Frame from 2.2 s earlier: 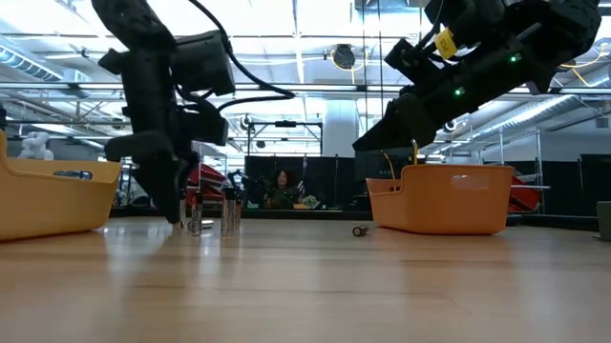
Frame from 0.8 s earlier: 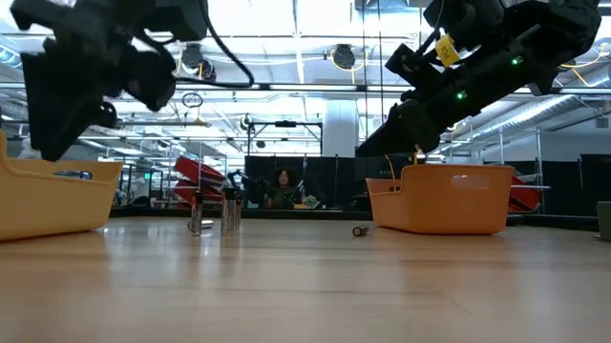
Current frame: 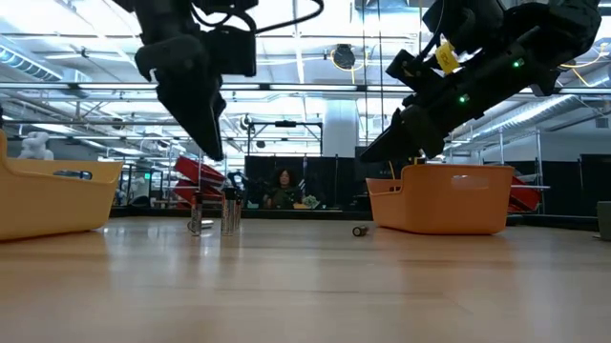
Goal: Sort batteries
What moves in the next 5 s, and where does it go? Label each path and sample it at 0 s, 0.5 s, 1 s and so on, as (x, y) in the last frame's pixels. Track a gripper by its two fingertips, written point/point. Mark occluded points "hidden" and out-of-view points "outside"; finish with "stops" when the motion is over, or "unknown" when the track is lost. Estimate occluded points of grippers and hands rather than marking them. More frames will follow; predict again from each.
black and silver battery: (197, 213) (197, 213) (197, 213) (197, 213) (175, 211) (158, 210) hidden hidden hidden hidden hidden
robot's left gripper: (220, 160)/(217, 157) (185, 203)/(178, 201) (200, 211)/(194, 211) (201, 232)/(196, 237) (200, 236)/(199, 237) (143, 201)/(140, 199) (54, 138)/(52, 135) (46, 221)/(44, 219) (47, 214)/(42, 207) (65, 198)/(62, 187) (18, 195)/(10, 178)

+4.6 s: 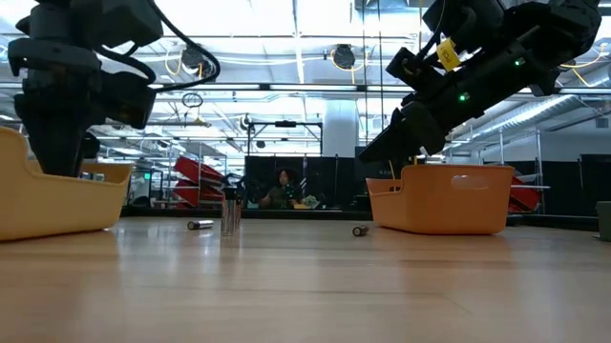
black and silver battery: (228, 212) (228, 212) (228, 212) (228, 212) (228, 212) (228, 212) (228, 212) (228, 212) (94, 169) hidden hidden
robot's left gripper: (64, 198)/(62, 186) (17, 180)/(7, 163) (135, 148)/(122, 138) (197, 159)/(201, 153) (205, 193)/(198, 185) (219, 205)/(218, 202) (238, 214)/(239, 213) (240, 213)/(240, 213) (142, 141)/(141, 134) (65, 179)/(63, 180) (50, 177)/(41, 174)

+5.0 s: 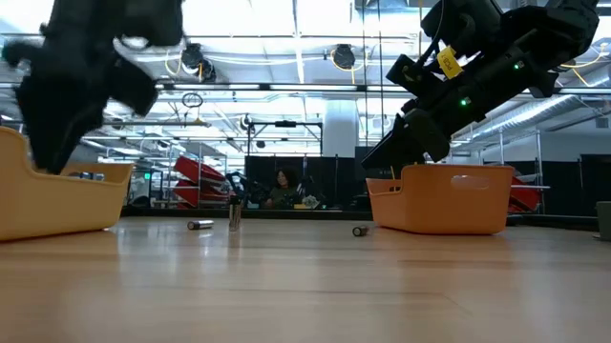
robot's left gripper: (50, 177)/(41, 174) (194, 148)/(184, 149) (215, 186)/(207, 189) (233, 206)/(227, 208) (244, 210)/(239, 210) (245, 221)/(243, 221) (252, 170)/(252, 170) (111, 129)/(110, 124) (108, 143)/(106, 132) (215, 162)/(211, 157) (240, 199)/(234, 199)

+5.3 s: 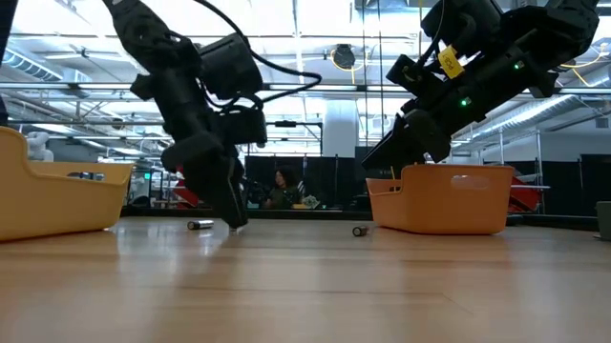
black and silver battery: (233, 213) (218, 196) hidden hidden hidden hidden hidden hidden hidden hidden hidden
black and silver battery: (200, 225) (200, 225) (200, 225) (200, 225) (200, 225) (197, 224) (152, 173) hidden hidden hidden hidden
robot's left gripper: (244, 224)/(238, 226) (233, 212)/(232, 211) (96, 164)/(95, 163) (141, 159)/(136, 144) (207, 206)/(214, 206) (206, 233)/(207, 234) (218, 175)/(219, 174) (95, 171)/(91, 166) (144, 160)/(135, 148) (248, 135)/(251, 137) (232, 121)/(232, 118)
robot's right gripper: (362, 165)/(365, 160) (362, 165)/(365, 160) (363, 165)/(366, 161) (363, 165)/(366, 161) (363, 165)/(366, 161) (363, 165)/(366, 161) (364, 167)/(367, 162) (364, 167)/(367, 163) (364, 167)/(365, 161) (363, 152)/(357, 147) (356, 214)/(342, 204)

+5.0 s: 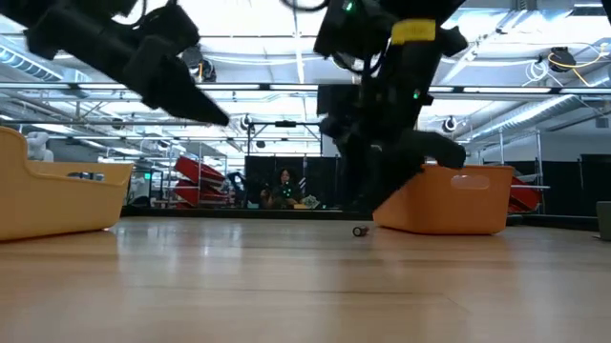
black and copper battery: (360, 231) (357, 230) (368, 231) (348, 196) (347, 159) hidden hidden hidden hidden hidden hidden
robot's left gripper: (232, 121)/(232, 118) (217, 136)/(215, 135) (225, 118)/(219, 121) (238, 109)/(234, 112) (245, 104)/(243, 105) (245, 101)/(245, 99) (211, 91)/(212, 87) (190, 104)/(190, 95) (177, 110)/(178, 100) (174, 118)/(173, 107) (167, 136)/(171, 130)
robot's right gripper: (356, 214)/(342, 204) (364, 239)/(348, 230) (362, 240)/(360, 240) (332, 220)/(332, 220) (362, 163)/(362, 163) (417, 165)/(424, 166) (428, 121)/(433, 127) (452, 98)/(452, 102) (466, 84)/(466, 86) (465, 100)/(465, 100) (465, 101)/(465, 101)

